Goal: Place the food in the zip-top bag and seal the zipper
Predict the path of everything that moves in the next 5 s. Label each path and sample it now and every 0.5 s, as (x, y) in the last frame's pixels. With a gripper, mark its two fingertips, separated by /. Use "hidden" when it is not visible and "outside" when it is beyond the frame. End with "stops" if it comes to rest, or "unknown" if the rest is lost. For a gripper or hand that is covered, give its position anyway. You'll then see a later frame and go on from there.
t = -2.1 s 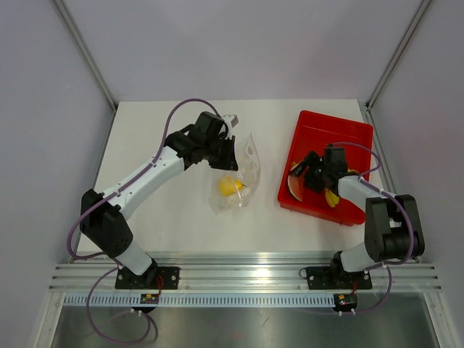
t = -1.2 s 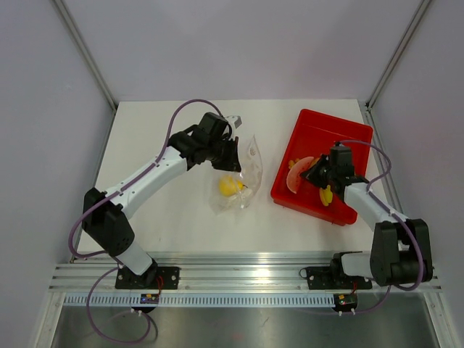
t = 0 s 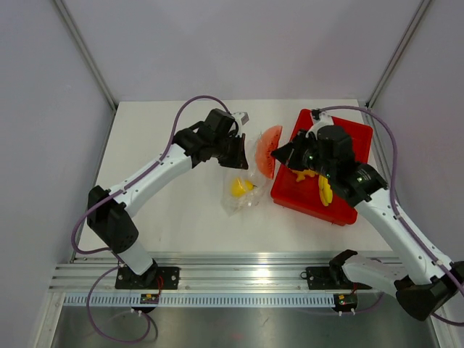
yellow lemon: (240, 187) (238, 187) (239, 188) (240, 188) (238, 188) (235, 189) (233, 190) stops
watermelon slice: (268, 151) (262, 162) (261, 168) (256, 178) (256, 179) (254, 181) (253, 182) stops
robot's right gripper: (274, 153)/(274, 153) (267, 163)/(267, 163) (267, 169)/(267, 169) (258, 169)/(267, 171) (293, 159)/(308, 165) (323, 176)/(344, 189) (303, 172)/(319, 179) (294, 176)/(311, 180) (294, 172)/(308, 175) (295, 174)/(305, 177) (299, 172)/(306, 173)

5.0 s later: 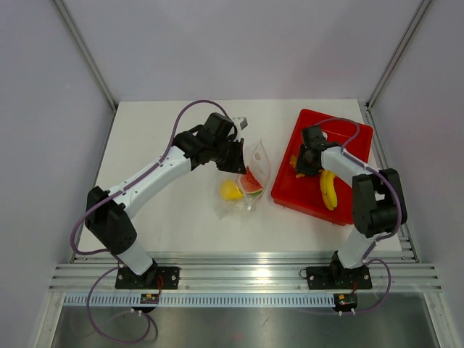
orange ginger root: (306, 165) (317, 154) (287, 155) (274, 157) (272, 154) (271, 170) (269, 176) (266, 178) (264, 181) stops
robot's left gripper: (245, 172)/(245, 172) (246, 169)/(246, 169) (248, 164)/(248, 164) (250, 165)/(250, 165) (252, 166)/(252, 166) (252, 166)/(252, 166) (254, 166)/(254, 166) (257, 167)/(257, 167) stops
robot's right gripper: (299, 173)/(305, 174) (310, 163)/(317, 165) (284, 155)/(292, 155) (277, 183)/(284, 182) (273, 167)/(281, 166) (273, 175)/(281, 175) (277, 181)/(285, 180) (267, 178)/(275, 176) (266, 188)/(274, 186) (265, 189)/(272, 187) (265, 189)/(278, 186)

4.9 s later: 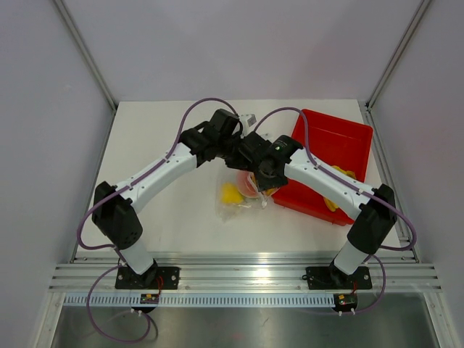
clear zip-top bag: (246, 183) (248, 183) (254, 183) (254, 183) (253, 183) (254, 180) (254, 177) (257, 174) (252, 176) stops
yellow lemon: (231, 194) (231, 194) (235, 194) (233, 194) (233, 194) (238, 194) (244, 194) (245, 191) (233, 191) (240, 191) (238, 191)
orange ginger root: (265, 183) (268, 186) (272, 183) (271, 183) (268, 183) (262, 182) (256, 181) (257, 174) (249, 179) (254, 177) (254, 179)
robot's left gripper: (256, 170)/(256, 170) (258, 170)/(258, 170) (259, 170)/(259, 170) (258, 172)/(258, 172) (258, 172)/(258, 172) (253, 166)/(253, 166) (250, 165)/(250, 165) (250, 163)/(250, 163) (252, 158)/(252, 158) (253, 161)/(253, 161) (254, 163)/(254, 163)
robot's right gripper: (265, 189)/(277, 186) (267, 189)/(278, 186) (287, 173)/(301, 175) (282, 178)/(293, 180) (282, 182)/(282, 182) (267, 156)/(267, 156) (275, 170)/(275, 170) (278, 170)/(278, 170) (283, 171)/(283, 171) (286, 174)/(289, 174) (281, 158)/(304, 163)

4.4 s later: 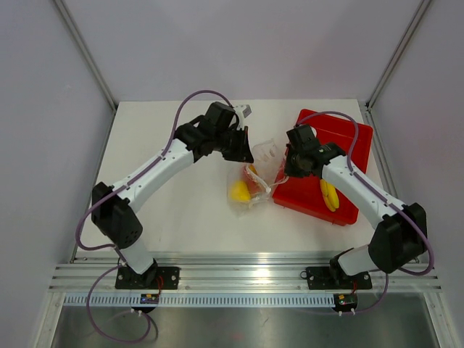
clear zip-top bag: (257, 176) (254, 176) (252, 176) (251, 176) (251, 177) (251, 178) (250, 178) stops
yellow banana bunch: (333, 188) (333, 188) (333, 188) (333, 188) (332, 186) (334, 167) (306, 152) (281, 143) (268, 137) (266, 145) (262, 158)
robot's right gripper: (286, 173)/(288, 174) (277, 161)/(299, 166) (327, 181)/(349, 194) (322, 176)/(342, 188) (329, 172)/(333, 174) (337, 155)/(337, 155) (308, 142)/(308, 142) (272, 132)/(272, 132) (273, 127)/(273, 127) (272, 133)/(272, 133) (265, 150)/(265, 150)

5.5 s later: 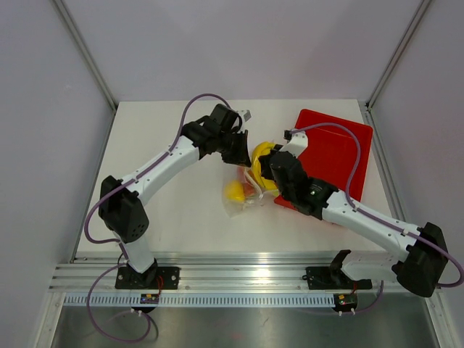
clear zip-top bag: (249, 181) (252, 184) (257, 187) (257, 190) (257, 191) (258, 189) (258, 187) (254, 179) (248, 168) (246, 161) (246, 160)
yellow lemon: (234, 191) (237, 194) (244, 200) (245, 202) (244, 202) (242, 199) (239, 196) (235, 188) (232, 177) (231, 173) (231, 172)
watermelon slice: (247, 183) (250, 185) (257, 189) (259, 194) (260, 197) (263, 195) (270, 189) (266, 179) (259, 167) (255, 160) (255, 159)
orange ginger root: (253, 182) (256, 183) (260, 186) (261, 191) (261, 195) (261, 192) (262, 184) (259, 174) (254, 162) (252, 156) (252, 155)
yellow banana bunch: (264, 166) (268, 174) (271, 176) (268, 180) (268, 184) (264, 188) (256, 190) (251, 182) (246, 171) (244, 164) (244, 163)
robot's left gripper: (250, 165)/(250, 165) (254, 163)/(254, 163) (258, 162)/(258, 162) (256, 162)/(256, 162) (257, 162)/(257, 162) (258, 160)/(258, 160) (258, 160)/(258, 160) (256, 160)/(256, 160) (237, 127)/(245, 129) (207, 160)/(221, 167) (216, 168)/(227, 177)
robot's right gripper: (265, 158)/(265, 158) (265, 166)/(265, 166) (268, 166)/(268, 166) (263, 172)/(263, 172) (259, 178)/(259, 178) (260, 178)/(269, 176) (285, 177)/(305, 180) (280, 188)/(280, 188) (265, 160)/(265, 160) stops

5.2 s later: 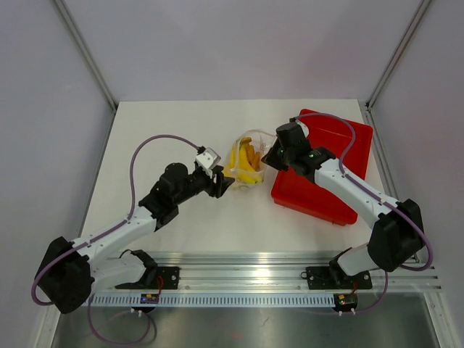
robot's left gripper: (224, 168)/(234, 178) (228, 174)/(237, 183) (234, 176)/(236, 178) (235, 172)/(235, 172) (230, 173)/(234, 177) (220, 169)/(237, 188) (233, 181)/(246, 201) (227, 176)/(241, 195) (228, 174)/(242, 194) (239, 175)/(243, 181) (240, 176)/(241, 176)
robot's right gripper: (264, 160)/(264, 160) (263, 160)/(263, 160) (263, 160)/(263, 160) (264, 155)/(276, 161) (267, 144)/(282, 151) (268, 170)/(277, 174) (266, 175)/(266, 175) (266, 175)/(266, 175) (265, 175)/(265, 175) (265, 175)/(265, 175) (266, 161)/(279, 165)

